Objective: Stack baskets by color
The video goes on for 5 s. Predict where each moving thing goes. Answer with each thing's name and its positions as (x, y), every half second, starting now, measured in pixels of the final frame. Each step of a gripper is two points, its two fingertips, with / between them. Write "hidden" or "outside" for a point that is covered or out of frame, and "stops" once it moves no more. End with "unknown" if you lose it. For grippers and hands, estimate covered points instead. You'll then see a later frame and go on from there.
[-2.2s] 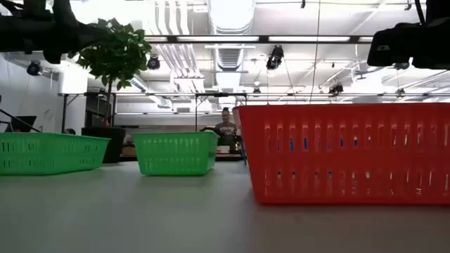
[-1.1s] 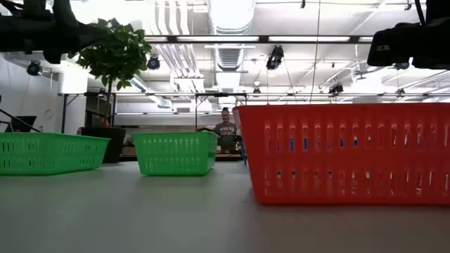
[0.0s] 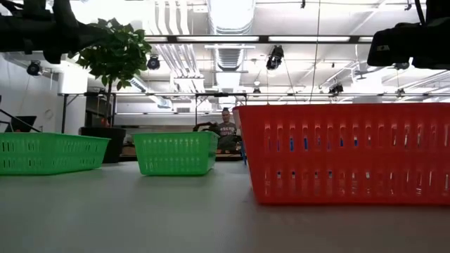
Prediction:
robot's left gripper: (109, 36)/(110, 36) (109, 36)/(110, 36) (109, 36)/(110, 36) (109, 36)/(110, 36) (109, 36)/(110, 36) (109, 36)/(110, 36) (110, 35)/(110, 35) (102, 26)/(102, 26) outside outside outside
robot's right gripper: (390, 71)/(387, 71) (390, 71)/(387, 71) (390, 71)/(387, 71) (390, 71)/(387, 71) (389, 54)/(386, 55) (365, 36)/(363, 37) (323, 60)/(323, 61) (323, 71)/(324, 72) (329, 79)/(330, 79) (315, 101)/(316, 101) (320, 131)/(325, 127)

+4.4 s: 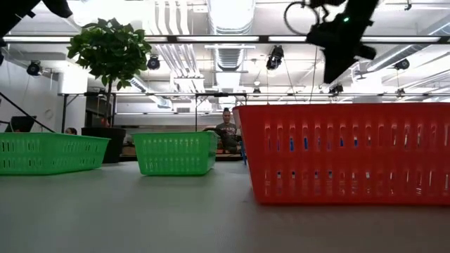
blue plastic basket: (333, 150) (333, 150) (333, 150) (333, 150) (333, 150) (334, 148) (338, 137) (308, 97) (273, 105) (267, 129) (271, 142)
robot's right gripper: (323, 98)/(324, 98) (319, 126)/(323, 124) (321, 140)/(331, 135) (319, 153)/(331, 151) (320, 163)/(329, 162) (328, 163)/(328, 163) (337, 141)/(337, 141) (315, 96)/(315, 96) (283, 106)/(283, 106) (273, 124)/(273, 124) (277, 129)/(277, 129)

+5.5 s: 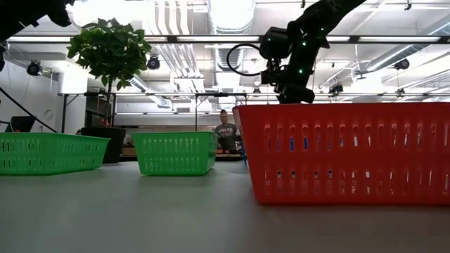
green plastic basket: (175, 153) (175, 153) (175, 153) (175, 153) (175, 153) (175, 153) (175, 153) (176, 152) (180, 148) (191, 110) (205, 95)
robot's left gripper: outside outside outside (176, 12)/(176, 11) (209, 58)/(209, 57) (191, 86)/(191, 86) (182, 114)/(180, 112) (186, 151)/(179, 154) (189, 143)/(189, 143) (198, 99)/(198, 99) (207, 92)/(207, 92)
robot's right gripper: (276, 136)/(276, 135) (281, 125)/(280, 124) (284, 90)/(284, 90) (301, 51)/(300, 51) (312, 48)/(311, 48) (321, 51)/(321, 51) (322, 54)/(321, 54) (323, 59)/(322, 59) (323, 60)/(322, 60) (323, 61)/(322, 61) (324, 67)/(323, 67)

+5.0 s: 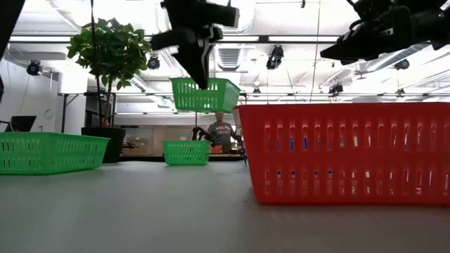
green plastic basket: (205, 95) (190, 117) (187, 123) (186, 128) (187, 129) (186, 131) (186, 137) (186, 137) (186, 137) (186, 137) (186, 146)
robot's left gripper: (207, 92)/(207, 92) (195, 115)/(195, 115) (192, 119)/(192, 119) (193, 124)/(193, 124) (192, 125)/(192, 125) (192, 124)/(191, 125) (192, 120)/(192, 122) (197, 108)/(198, 110) (192, 119)/(193, 122) (192, 120)/(192, 120) (190, 123)/(190, 123)
robot's right gripper: (324, 67)/(323, 67) (325, 70)/(324, 70) (325, 70)/(324, 70) (325, 70)/(324, 70) (325, 71)/(324, 71) (325, 71)/(324, 72) (325, 72)/(324, 72) (326, 73)/(325, 73) (326, 73)/(325, 74) stops

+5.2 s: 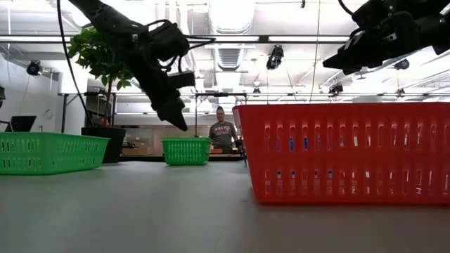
blue plastic basket: (309, 155) (309, 155) (309, 155) (309, 155) (309, 155) (309, 155) (309, 155) (309, 155) (306, 152) (289, 137) (272, 121)
robot's left gripper: (188, 129)/(188, 129) (230, 37)/(230, 37) outside outside (194, 26)/(194, 26) (177, 57)/(177, 57) (180, 46)/(180, 46) (180, 34)/(180, 34) (176, 26)/(176, 26) (158, 26)/(158, 26) (153, 24)/(153, 24)
robot's right gripper: (326, 76)/(325, 77) (327, 81)/(326, 81) (325, 75)/(324, 76) (327, 72)/(326, 73) (341, 60)/(339, 61) (343, 72)/(341, 73) (339, 115)/(322, 113) (332, 159)/(314, 155) (318, 165)/(318, 165) (265, 90)/(265, 90) (265, 96)/(265, 96)

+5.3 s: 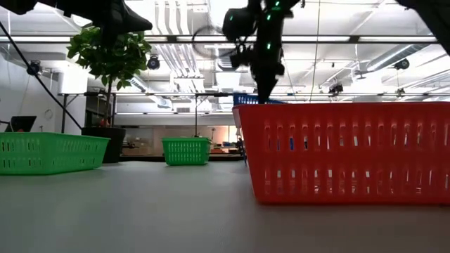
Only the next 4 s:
robot's left gripper: (152, 25)/(152, 25) (151, 26)/(151, 26) (151, 28)/(151, 28) (151, 28)/(151, 28) (151, 28)/(151, 28) (152, 26)/(152, 26) (156, 15)/(156, 15) outside (213, 7)/(213, 7)
robot's right gripper: (260, 118)/(260, 118) (273, 134)/(273, 134) (265, 135)/(265, 135) (266, 136)/(266, 135) (266, 130)/(266, 129) (242, 112)/(242, 113) (251, 88)/(250, 88) (282, 79)/(281, 79) (325, 38)/(324, 38)

